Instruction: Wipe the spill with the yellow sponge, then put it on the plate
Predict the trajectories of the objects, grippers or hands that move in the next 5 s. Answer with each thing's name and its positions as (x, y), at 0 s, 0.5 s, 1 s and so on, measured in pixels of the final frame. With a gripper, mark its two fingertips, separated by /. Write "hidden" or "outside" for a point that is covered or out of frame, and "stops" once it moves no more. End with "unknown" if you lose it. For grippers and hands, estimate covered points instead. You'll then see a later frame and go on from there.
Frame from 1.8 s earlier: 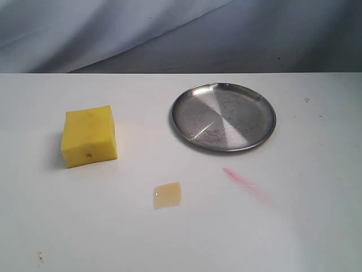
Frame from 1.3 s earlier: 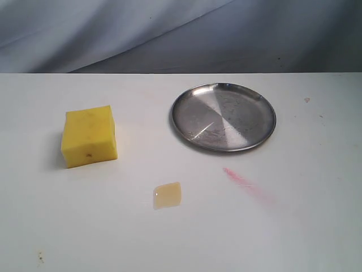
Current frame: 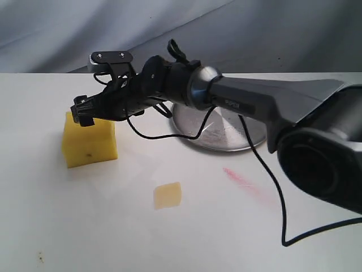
yellow sponge: (89, 137) (92, 137) (101, 141) (140, 154) (199, 176) (191, 190) (133, 187) (168, 188) (236, 187) (203, 195) (145, 204)
robot's right gripper: (74, 116)/(114, 110) (82, 135)/(107, 132) (91, 130)/(103, 129) (108, 139)/(119, 134) (206, 178)/(217, 173) (195, 188)/(203, 185) (127, 179)/(135, 175) (156, 194)/(164, 190) (251, 190)/(258, 187) (134, 178)/(141, 175) (148, 203)/(154, 198)

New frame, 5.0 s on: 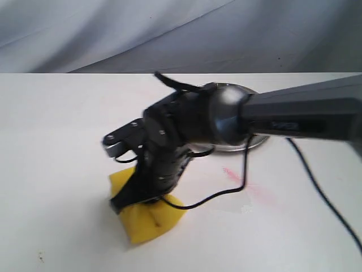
yellow sponge: (145, 204) (276, 185) (194, 181) (131, 204) (184, 182) (263, 146) (313, 107) (250, 67) (227, 85) (231, 112) (231, 112)
robot's right gripper: (148, 203)/(154, 198) (275, 187)/(283, 186) (190, 183)/(197, 181) (113, 207)/(120, 202) (207, 201)/(213, 197) (329, 185)/(337, 183) (304, 91)/(312, 91) (244, 70)/(250, 71) (224, 82)/(233, 83) (213, 84)/(239, 87) (274, 89)/(274, 89)

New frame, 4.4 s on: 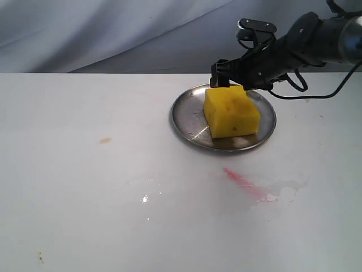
robot's right gripper: (212, 84)/(242, 87) (257, 87)/(257, 87) (335, 124)/(335, 124) outside outside outside stops

